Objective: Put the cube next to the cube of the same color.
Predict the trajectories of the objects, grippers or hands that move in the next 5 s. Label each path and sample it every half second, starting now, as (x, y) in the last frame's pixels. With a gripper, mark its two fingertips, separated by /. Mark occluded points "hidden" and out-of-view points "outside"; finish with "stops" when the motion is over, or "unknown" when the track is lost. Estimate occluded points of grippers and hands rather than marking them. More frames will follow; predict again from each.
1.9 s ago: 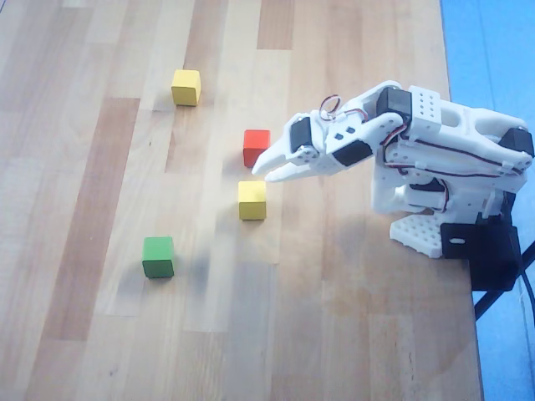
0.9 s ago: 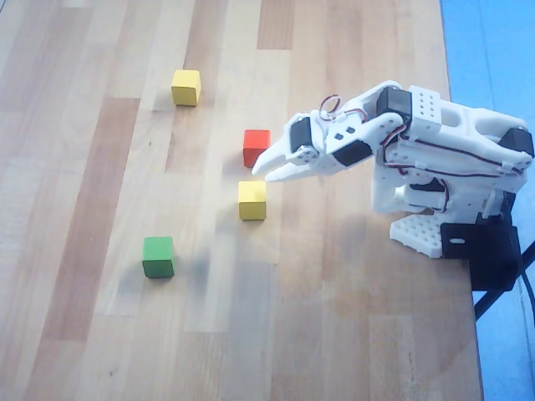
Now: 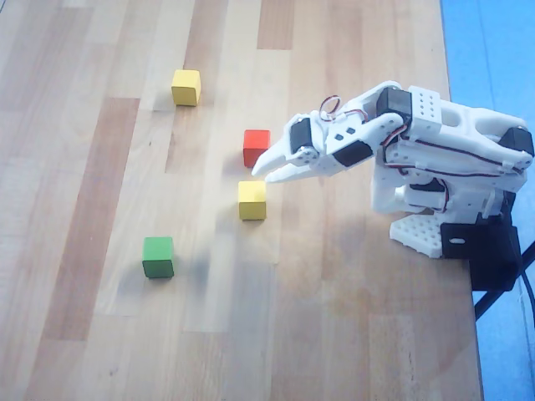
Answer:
yellow cube: (252, 200) (252, 200) (252, 200) (252, 200) (252, 200) (252, 200) (252, 200) (252, 200) (254, 200) (241, 165) (219, 107)
white robot gripper: (253, 174)/(266, 180) (253, 174)/(266, 180) (254, 175)/(267, 182) (262, 182)/(275, 188) (260, 174)/(273, 180) (243, 164)/(266, 166) (220, 168)/(263, 165) (216, 187)/(270, 183) (230, 204)/(273, 200) (221, 173)/(258, 172) (196, 112)/(235, 114)

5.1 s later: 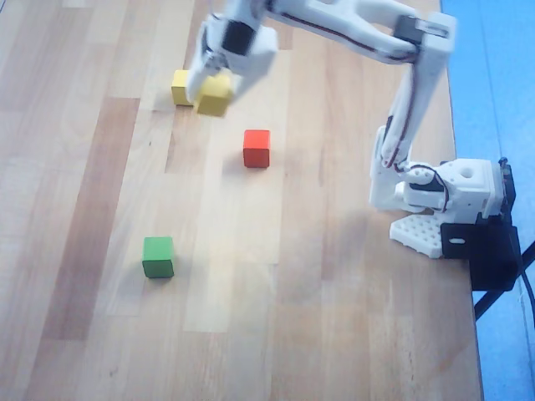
yellow cube: (214, 95) (187, 73) (177, 75) (179, 95) (179, 106) stops
white robot gripper: (191, 99)/(230, 102) (166, 75)/(202, 79) (156, 77)/(191, 82) (158, 97)/(194, 101) (158, 106)/(195, 109) (158, 106)/(195, 109) (155, 107)/(195, 111) (157, 68)/(196, 72) (190, 50)/(203, 53) (222, 115)/(231, 129) (261, 170)/(267, 175)

